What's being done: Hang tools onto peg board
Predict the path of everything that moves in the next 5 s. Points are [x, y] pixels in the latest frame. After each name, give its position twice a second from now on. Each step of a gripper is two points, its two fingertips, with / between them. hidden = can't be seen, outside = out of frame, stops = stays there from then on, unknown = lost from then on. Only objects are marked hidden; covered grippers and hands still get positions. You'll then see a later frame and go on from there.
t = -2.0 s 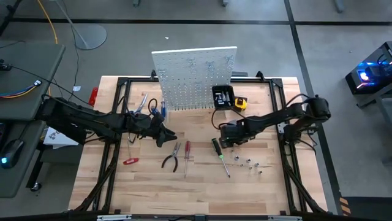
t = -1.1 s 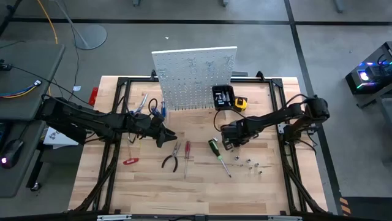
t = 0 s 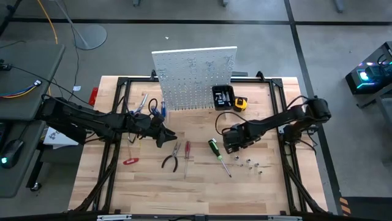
metal socket: hidden hidden [231, 131] [231, 131] hidden hidden hidden hidden hidden hidden [223, 97]
robot's right gripper: [235, 148]/[242, 145] [239, 146]/[240, 145] [232, 97]/[234, 97] [221, 97]/[228, 94] [227, 138]/[233, 133] [225, 132]/[233, 129] [229, 132]/[231, 132] [232, 136]/[233, 135] [225, 94]/[227, 94] [224, 112]/[230, 108] [233, 149]/[241, 144]

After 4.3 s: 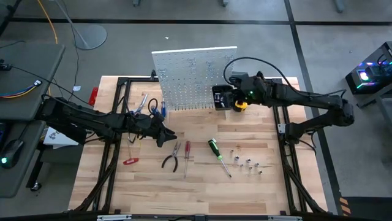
metal socket: [232, 151] [232, 151] hidden hidden hidden hidden hidden hidden [222, 99] stops
robot's right gripper: [221, 95]/[227, 92] [237, 142]/[243, 136] [230, 154]/[237, 149] [224, 153]/[232, 149] [231, 154]/[235, 151] [232, 153]/[232, 153] [224, 108]/[225, 107] [222, 92]/[226, 90] [231, 128]/[236, 122] [236, 161]/[242, 157] [233, 162]/[240, 158]

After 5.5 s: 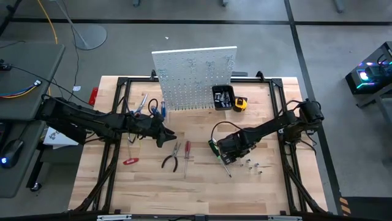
robot's right gripper: [231, 159]/[238, 155] [235, 159]/[237, 158] [224, 126]/[226, 125] [220, 93]/[225, 90] [232, 138]/[237, 133] [239, 166]/[245, 162] [239, 168]/[244, 164] [238, 168]/[244, 164] [242, 165]/[243, 164] [221, 118]/[222, 117] [226, 93]/[229, 91]

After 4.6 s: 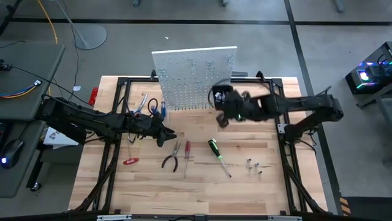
metal socket: [249, 160] [249, 160] [249, 160] hidden hidden hidden hidden hidden hidden hidden [224, 98]
robot's right gripper: [221, 108]/[222, 106] [225, 93]/[230, 90] [235, 133]/[240, 126] [248, 159]/[255, 155] [247, 162]/[254, 159] [246, 162]/[253, 159] [246, 164]/[253, 161] [248, 161]/[250, 160] [231, 137]/[232, 136] [227, 91]/[231, 89] [234, 124]/[240, 117]

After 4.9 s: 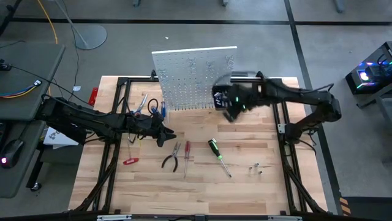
metal socket: [250, 168] hidden hidden [229, 156] [223, 151] [219, 148] [219, 148] [219, 148] hidden hidden hidden
metal socket: [257, 165] [257, 165] [257, 165] [257, 165] hidden hidden hidden [221, 103] stops
robot's right gripper: [227, 112]/[233, 105] [249, 167]/[255, 161] [253, 168]/[260, 164] [251, 166]/[258, 163] [255, 167]/[258, 166] [246, 146]/[248, 145] [231, 99]/[233, 97] [222, 104]/[227, 100] [227, 149]/[225, 142] [221, 151]/[218, 145] [220, 149]/[219, 147]

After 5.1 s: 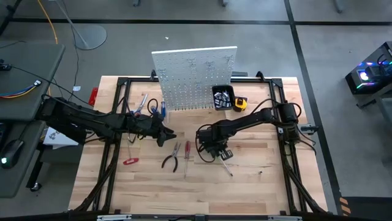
metal socket: hidden [221, 149] hidden hidden hidden hidden hidden hidden hidden hidden [249, 188]
robot's right gripper: [220, 148]/[220, 147] [225, 140]/[225, 139] [229, 151]/[229, 149] [230, 159]/[230, 153] [228, 158]/[227, 154] [228, 156]/[228, 156] [225, 153]/[225, 153] [228, 158]/[228, 154] [228, 157]/[228, 156] [227, 153]/[227, 153] [230, 149]/[231, 149]

